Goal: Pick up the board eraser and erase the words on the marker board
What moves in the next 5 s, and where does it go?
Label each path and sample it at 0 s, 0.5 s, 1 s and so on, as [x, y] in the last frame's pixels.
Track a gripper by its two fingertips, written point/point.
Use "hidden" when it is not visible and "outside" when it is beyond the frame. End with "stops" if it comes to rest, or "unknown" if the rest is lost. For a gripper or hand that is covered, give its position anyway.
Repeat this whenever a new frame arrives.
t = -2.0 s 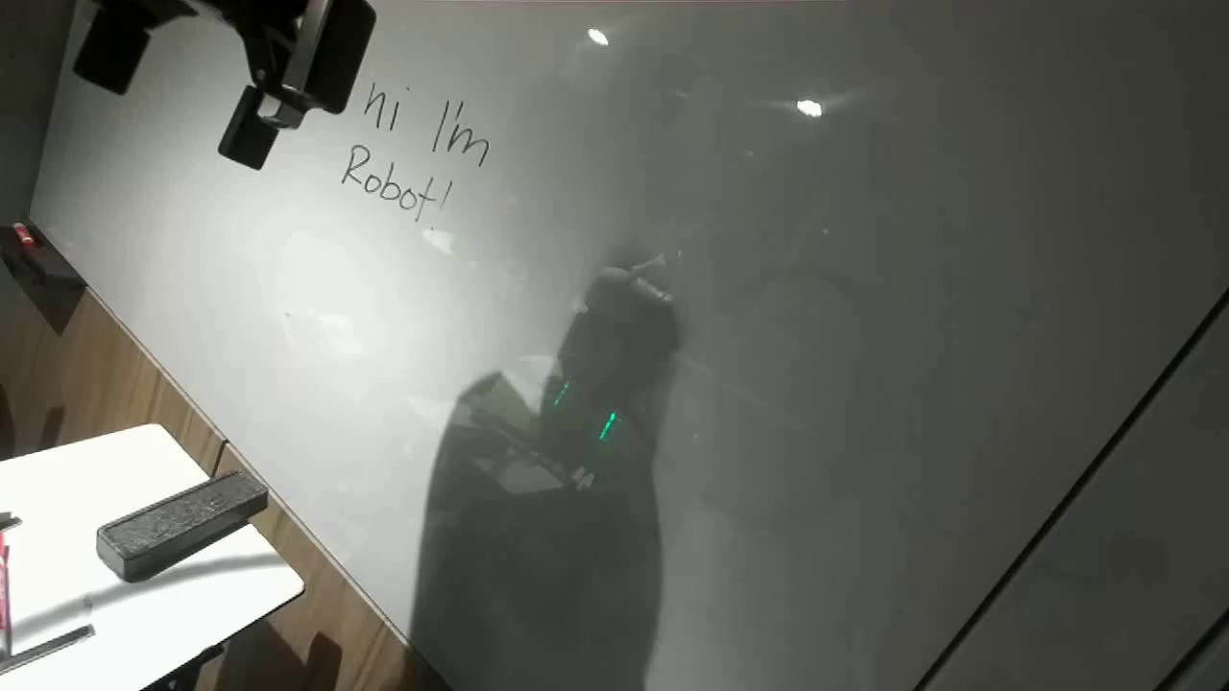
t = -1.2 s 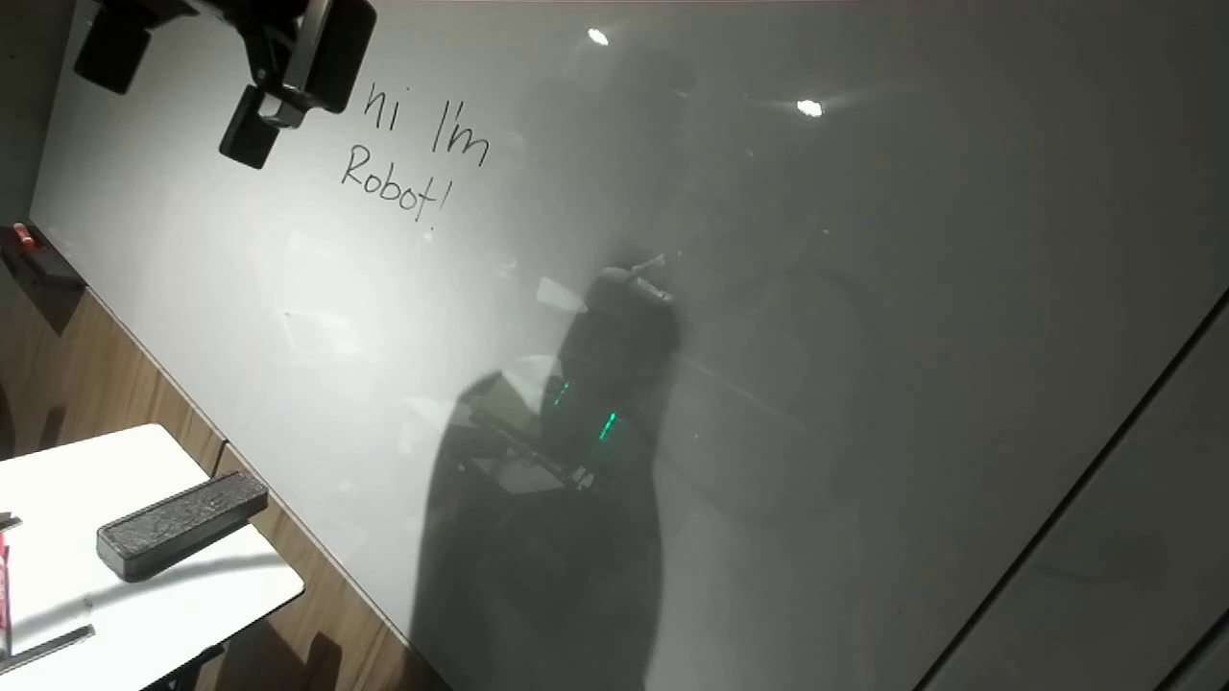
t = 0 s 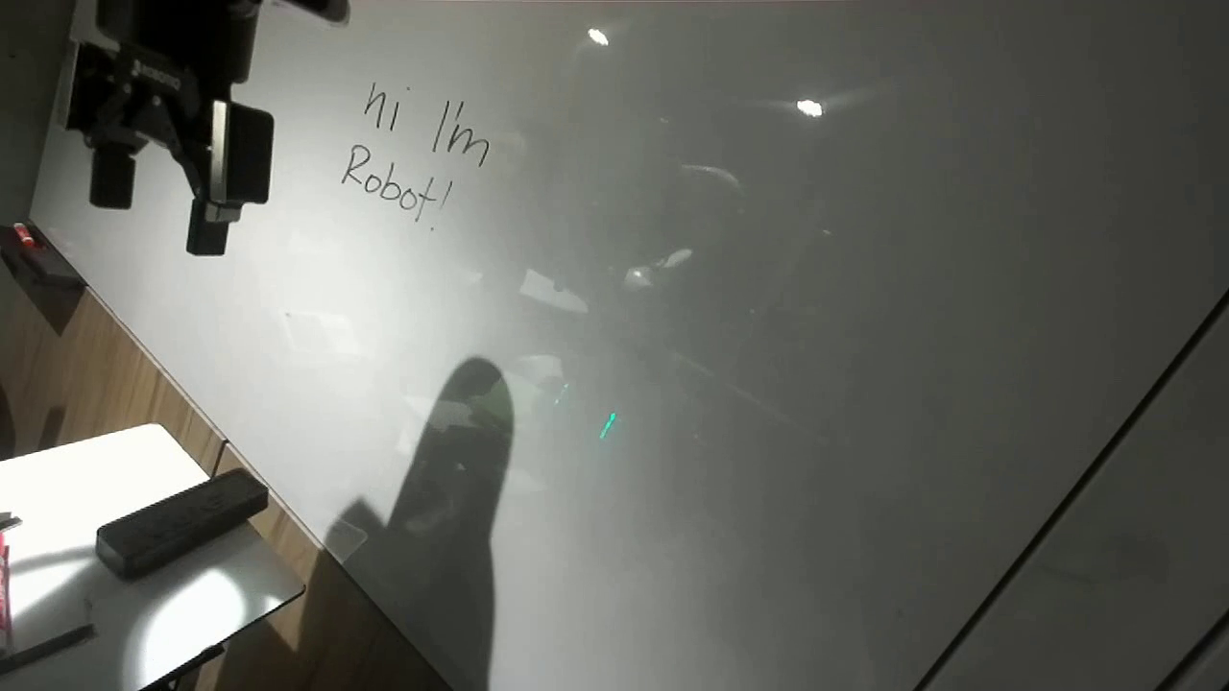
black board eraser: [182, 526] [182, 526] [182, 526] [182, 526] [182, 526] [182, 526] [182, 526] [182, 526] [182, 526] [195, 516] [247, 428]
gripper: [204, 252]/[115, 211] [227, 280]/[152, 248] [220, 340]/[151, 308] [208, 420]/[139, 385] [200, 519]/[130, 483] [213, 540]/[142, 506] [254, 482]/[184, 454] [240, 511]/[170, 480] [216, 530]/[162, 504] [209, 532]/[170, 513] [270, 441]/[233, 423]

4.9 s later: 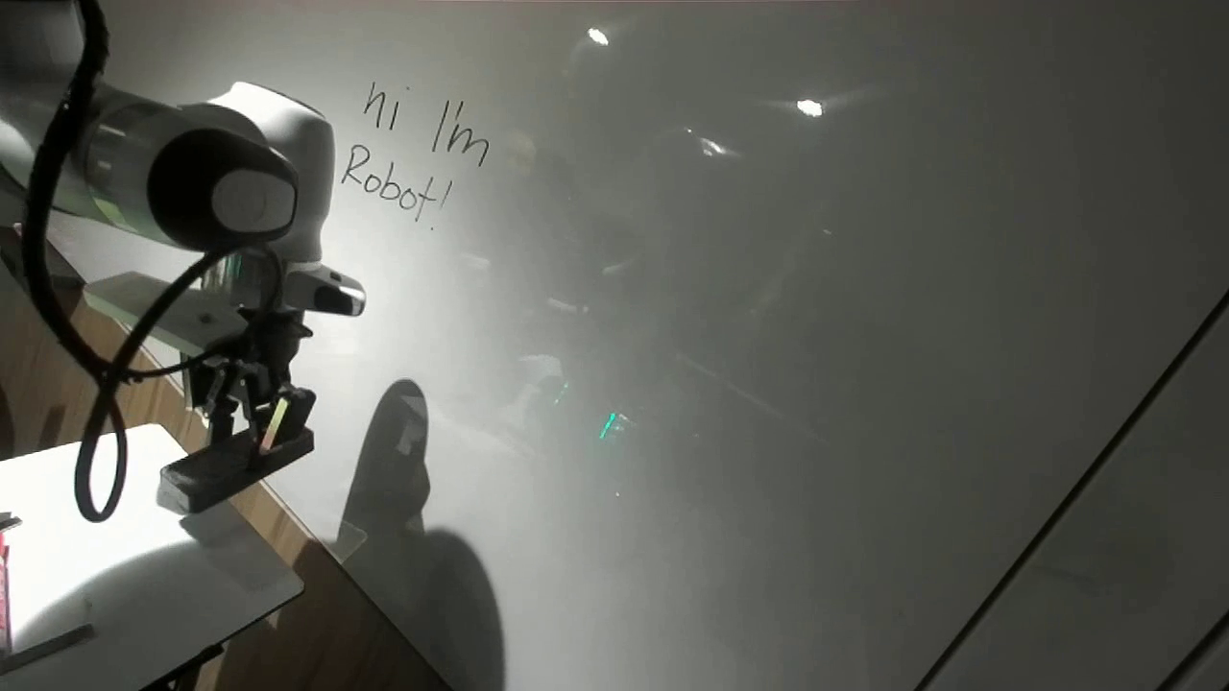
black board eraser: [236, 466] [278, 321] [276, 229] [297, 215] [320, 223] [340, 229] [360, 235] [387, 221] [417, 201] [447, 181] [422, 169]
gripper: [257, 472]/[220, 454] [301, 328]/[264, 313] [301, 213]/[265, 203] [303, 218]/[270, 208] [344, 236]/[314, 225] [364, 235]/[335, 224] [376, 241]/[348, 229] [386, 248]/[358, 237] [396, 249]/[367, 238] [457, 205]/[429, 196] [461, 196]/[432, 187]

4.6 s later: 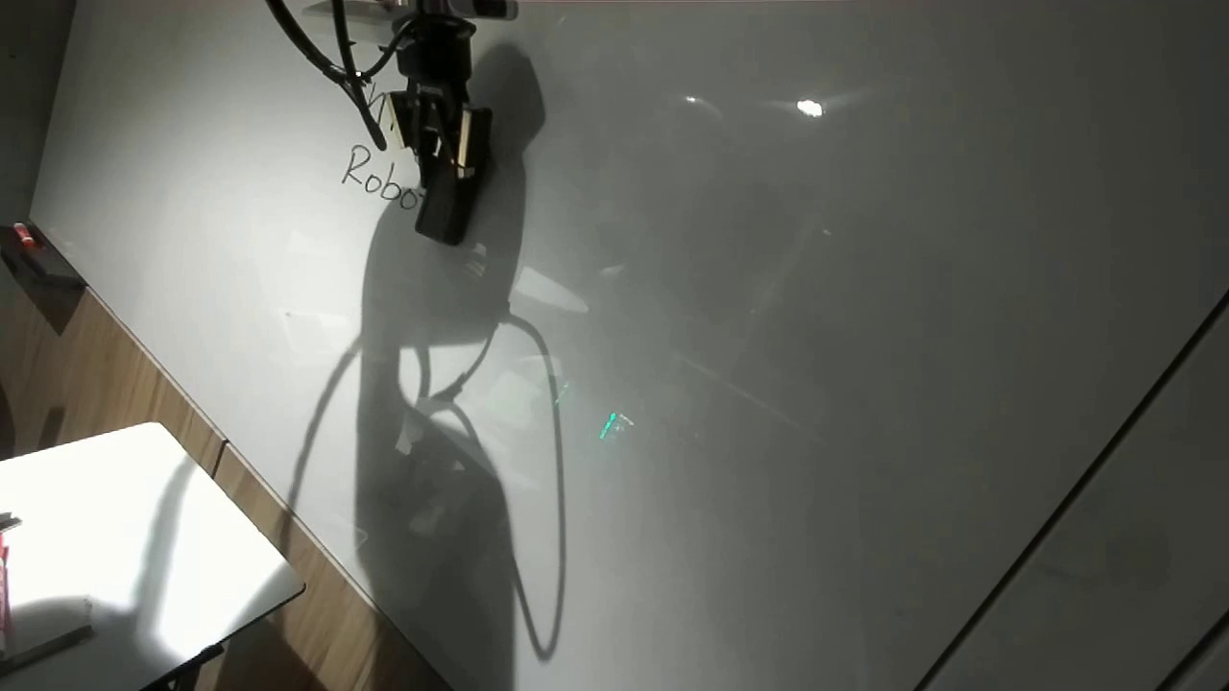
black board eraser: [453, 177] [415, 167] [376, 157] [338, 147] [300, 134] [315, 150] [374, 178] [417, 153] [459, 127] [462, 131] [464, 135]
gripper: [461, 199]/[433, 190] [458, 194]/[429, 185] [407, 181]/[379, 171] [340, 162]/[314, 150] [309, 153]/[282, 141] [321, 168]/[295, 156] [381, 198]/[353, 186] [468, 236]/[436, 224] [473, 137]/[436, 124] [446, 113]/[407, 101] [431, 139]/[393, 126]

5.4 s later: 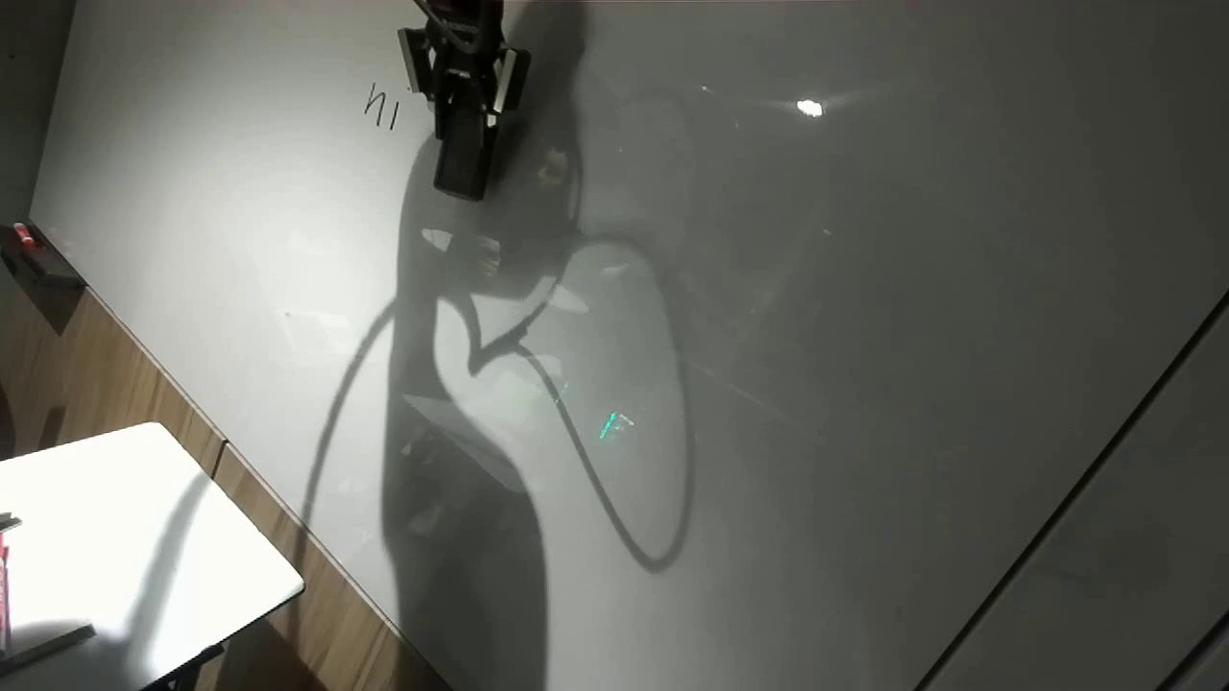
black board eraser: [467, 138] [484, 140] [459, 114] [413, 95] [364, 80] [329, 69] [349, 76] [371, 83] [407, 97] [464, 123] [438, 135]
gripper: [486, 150]/[448, 141] [504, 152]/[466, 144] [479, 125]/[443, 117] [428, 107]/[393, 98] [365, 85]/[331, 75] [340, 85]/[306, 76] [363, 97]/[330, 90] [383, 94]/[351, 88] [418, 106]/[386, 101] [497, 137]/[463, 134] [460, 123]/[423, 119]

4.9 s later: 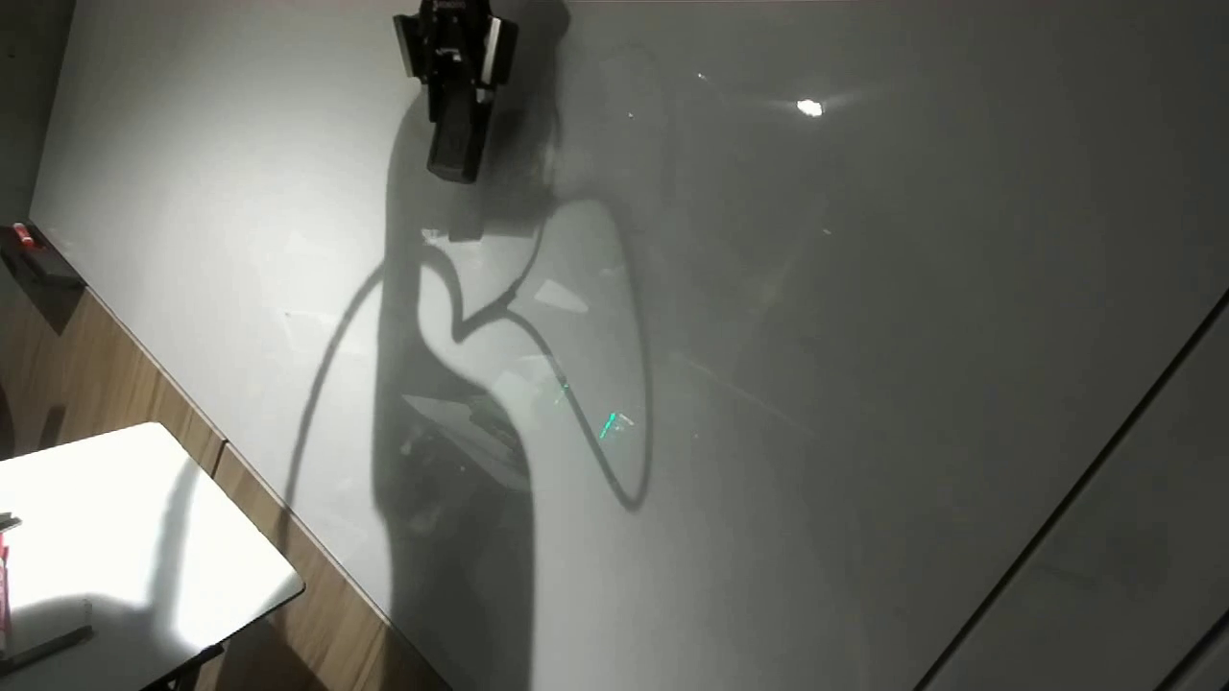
black board eraser: [459, 123] [303, 215] [171, 370] [142, 410] [142, 443] [113, 506] [117, 514] [124, 518] stops
gripper: [477, 128]/[442, 125] [328, 184]/[285, 180] [199, 366]/[153, 353] [165, 412]/[126, 392] [162, 445]/[128, 423] [132, 508]/[100, 486] [132, 511]/[102, 489] [148, 510]/[110, 481] [169, 509]/[120, 471] [182, 487]/[130, 452] [189, 476]/[149, 452]

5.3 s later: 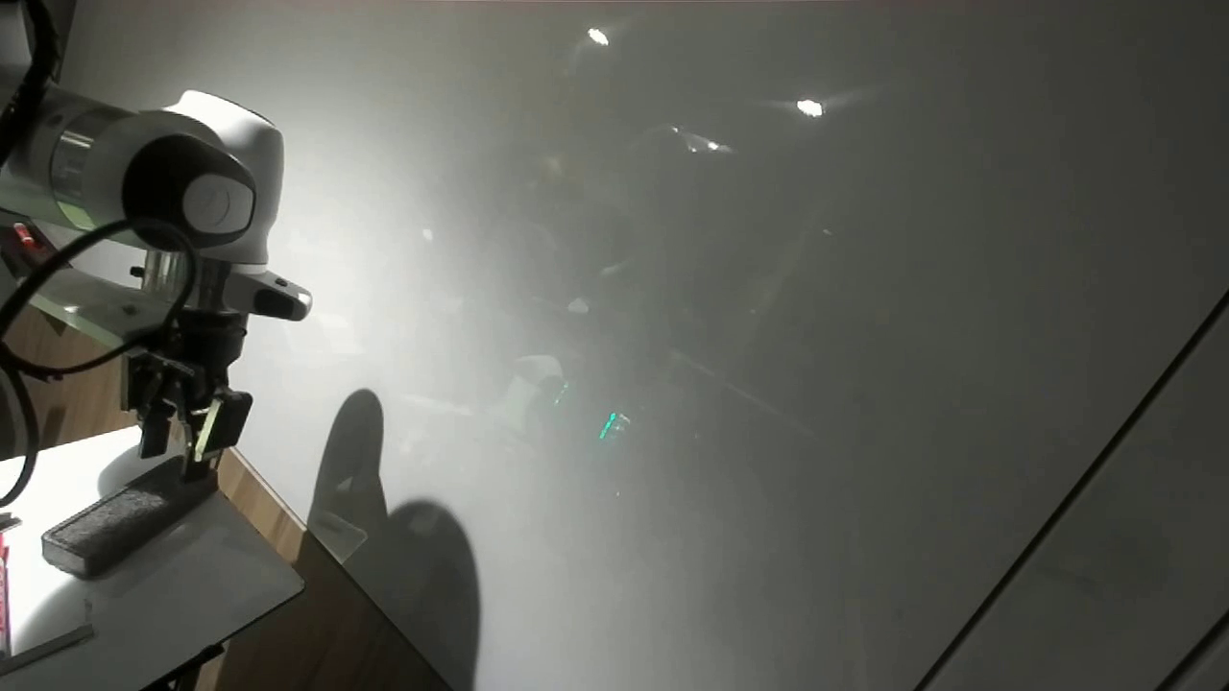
black board eraser: [129, 520] [129, 520] [151, 514] [176, 508] [201, 515] [200, 514] [189, 508] [186, 515] stops
gripper: [193, 479]/[154, 458] [197, 489]/[134, 459] [192, 504]/[145, 483] [225, 495]/[187, 478] [267, 513]/[236, 492] [261, 502]/[236, 479] [246, 504]/[224, 479] [243, 506]/[217, 476] [257, 493]/[221, 454] [273, 385]/[219, 350] [310, 277]/[243, 233]

